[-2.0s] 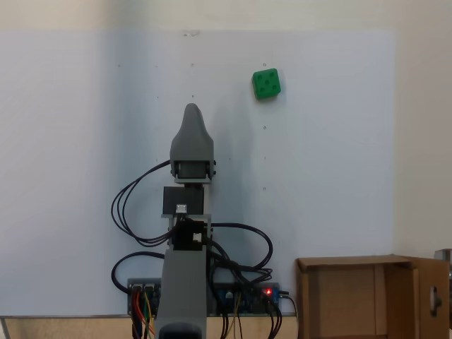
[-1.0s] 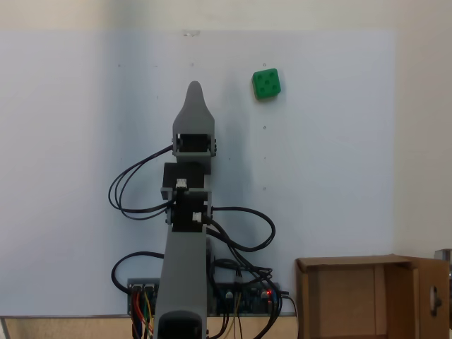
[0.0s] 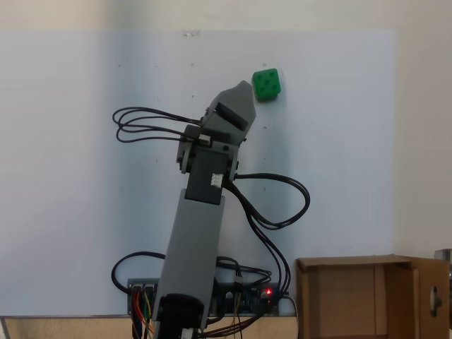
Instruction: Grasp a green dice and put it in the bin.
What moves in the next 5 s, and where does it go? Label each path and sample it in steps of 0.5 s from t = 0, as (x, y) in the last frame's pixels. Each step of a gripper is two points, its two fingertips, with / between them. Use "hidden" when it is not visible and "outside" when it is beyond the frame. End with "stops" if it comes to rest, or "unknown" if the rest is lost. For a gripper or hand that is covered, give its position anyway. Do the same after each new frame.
grey robot gripper: (246, 82)/(244, 85) (267, 59)/(264, 64) (285, 65)/(280, 70) (286, 56)/(271, 73) (287, 50)/(263, 78) (291, 50)/(261, 81) (293, 60)/(260, 90) (290, 62)/(257, 92) stops

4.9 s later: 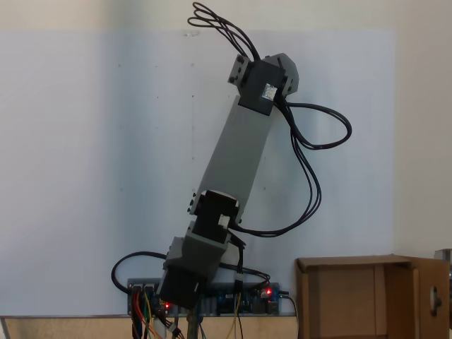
green dice: hidden hidden hidden hidden hidden hidden (388, 146) (403, 276) (369, 322) hidden (343, 325)
grey robot gripper: (290, 64)/(256, 92) (291, 65)/(258, 90) (283, 68)/(255, 90) (278, 72)/(255, 90) (288, 66)/(266, 83) (331, 82)/(305, 96) (407, 140)/(376, 145) (422, 290)/(395, 271) (376, 338)/(356, 318) (401, 338)/(361, 301) (395, 145)/(375, 137)

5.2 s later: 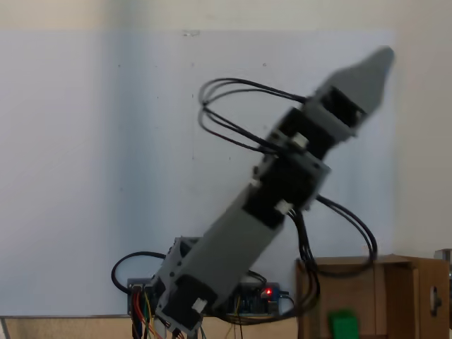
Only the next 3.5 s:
grey robot gripper: (390, 48)/(382, 57) (198, 0)/(198, 0) (196, 44)/(196, 49) (193, 74)/(193, 79) (196, 79)/(196, 83) (200, 89)/(200, 93) (206, 107)/(206, 111) (200, 113)/(200, 117)

